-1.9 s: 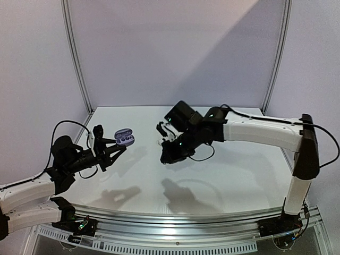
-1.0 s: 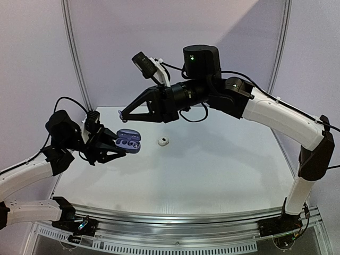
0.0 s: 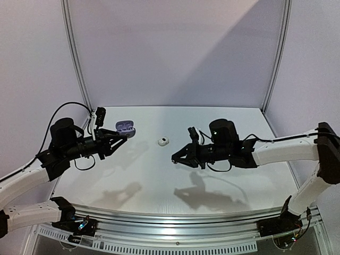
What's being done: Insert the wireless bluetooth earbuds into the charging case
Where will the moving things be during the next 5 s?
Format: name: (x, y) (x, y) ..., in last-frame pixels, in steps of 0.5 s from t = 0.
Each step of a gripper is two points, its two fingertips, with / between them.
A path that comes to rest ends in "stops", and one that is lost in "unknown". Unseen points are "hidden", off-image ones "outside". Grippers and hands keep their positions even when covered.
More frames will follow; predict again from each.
shiny purple earbud: (174, 160) (163, 167) (169, 175) (175, 179) stops
robot's right gripper: (173, 158)/(174, 159) (161, 163)/(162, 165) (169, 172)/(170, 174) (177, 176)/(178, 178) (178, 174)/(182, 178) (175, 162)/(180, 163) (176, 171)/(180, 171) (177, 175)/(181, 174) (177, 175)/(180, 174) (177, 177)/(180, 176) (178, 181)/(181, 180)

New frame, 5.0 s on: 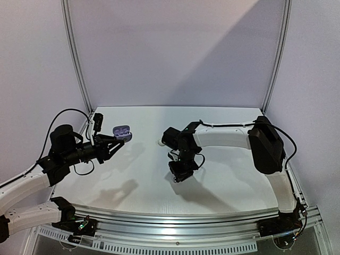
purple charging case: (122, 134) (122, 134) (122, 135) (122, 135) (121, 131) (119, 122) (124, 116) stops
shiny purple earbud: (176, 180) (173, 179) (172, 179) (172, 178) (166, 159) (150, 115) (124, 95) (118, 108) (118, 113) (118, 115) (119, 118)
robot's left gripper: (120, 140)/(123, 142) (120, 140)/(123, 142) (121, 141)/(123, 143) (121, 141)/(123, 144) (121, 141)/(123, 144) (118, 129)/(121, 132) (123, 121)/(127, 125) stops
robot's right gripper: (178, 181)/(181, 180) (175, 180)/(179, 179) (173, 178)/(177, 177) (173, 177)/(175, 177) (173, 175)/(175, 175) (153, 115)/(155, 114) (123, 94)/(125, 93) (118, 106)/(120, 104) (120, 112)/(122, 111) (120, 112)/(122, 110) (122, 114)/(124, 113)

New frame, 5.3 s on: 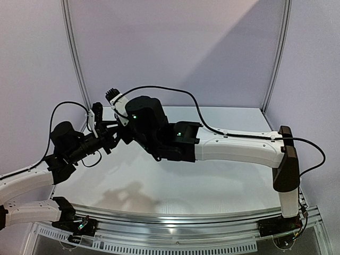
purple charging case: (125, 117) (125, 119) (125, 120) (126, 120) (127, 121) (127, 123) (127, 123) (127, 124) (127, 124) stops
robot's left gripper: (124, 122)/(128, 126) (124, 124)/(128, 128) (124, 124)/(127, 128) (124, 124)/(127, 128) (124, 126)/(128, 130) (124, 125)/(128, 129) (125, 127)/(128, 130) (125, 127)/(128, 131) (125, 128)/(128, 132) (126, 129)/(129, 133) (126, 130)/(130, 134)
robot's right gripper: (122, 114)/(124, 112) (122, 117)/(125, 115) (122, 119)/(126, 115) (122, 119)/(127, 115) (124, 121)/(128, 116) (123, 119)/(129, 114) (123, 121)/(129, 115) (123, 122)/(130, 115) (124, 122)/(131, 115) (124, 124)/(132, 116) (125, 126)/(134, 116)

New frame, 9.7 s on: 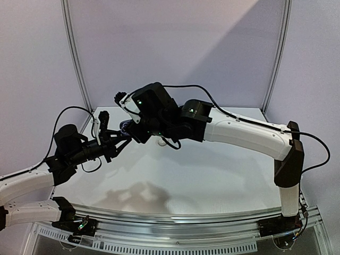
purple charging case: (131, 129) (130, 128) (130, 127) (131, 128) (131, 130) (132, 130) (130, 127) (126, 121) (130, 127) (134, 141) (135, 145)
shiny purple earbud: (125, 128) (125, 128) (124, 127) (125, 128) (126, 129) (126, 129) (124, 126) (121, 122) (125, 128) (128, 142) (129, 146)
robot's left gripper: (127, 133)/(130, 137) (127, 132)/(130, 136) (127, 131)/(130, 135) (127, 132)/(130, 136) (128, 134)/(131, 138) (128, 134)/(131, 138) (127, 132)/(130, 136) (124, 124)/(127, 128) (128, 131)/(130, 137) (133, 145)/(133, 153) (134, 148)/(133, 156)
robot's right gripper: (127, 130)/(139, 116) (127, 129)/(139, 115) (126, 127)/(138, 114) (126, 129)/(139, 116) (128, 131)/(141, 119) (128, 131)/(141, 119) (129, 133)/(141, 121) (133, 145)/(144, 132) (147, 124)/(155, 116) (128, 143)/(130, 138) (127, 146)/(128, 143)

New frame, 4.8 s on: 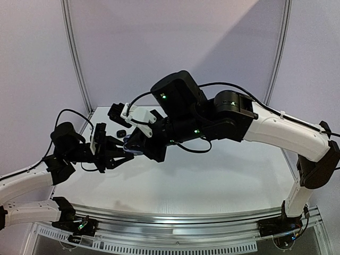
purple charging case: (135, 145) (135, 146) (135, 146) (136, 145) (136, 145) (135, 144) (135, 142) (134, 140) stops
shiny purple earbud: (129, 146) (130, 147) (130, 147) (130, 147) (130, 146) (130, 145) (129, 143) (128, 141) stops
robot's left gripper: (134, 148)/(133, 156) (134, 149)/(134, 157) (134, 149)/(134, 157) (135, 149)/(134, 157) (135, 148)/(134, 155) (134, 146)/(134, 154) (134, 145)/(134, 152) (134, 144)/(133, 152) (133, 142)/(133, 150) stops
robot's right gripper: (127, 146)/(128, 143) (127, 145)/(129, 141) (127, 144)/(129, 139) (128, 145)/(129, 142) (128, 145)/(129, 143) (127, 143)/(127, 142) (126, 144)/(128, 138) (125, 147)/(131, 135) (126, 136)/(134, 121) (133, 123)/(133, 123) (131, 140)/(131, 140)

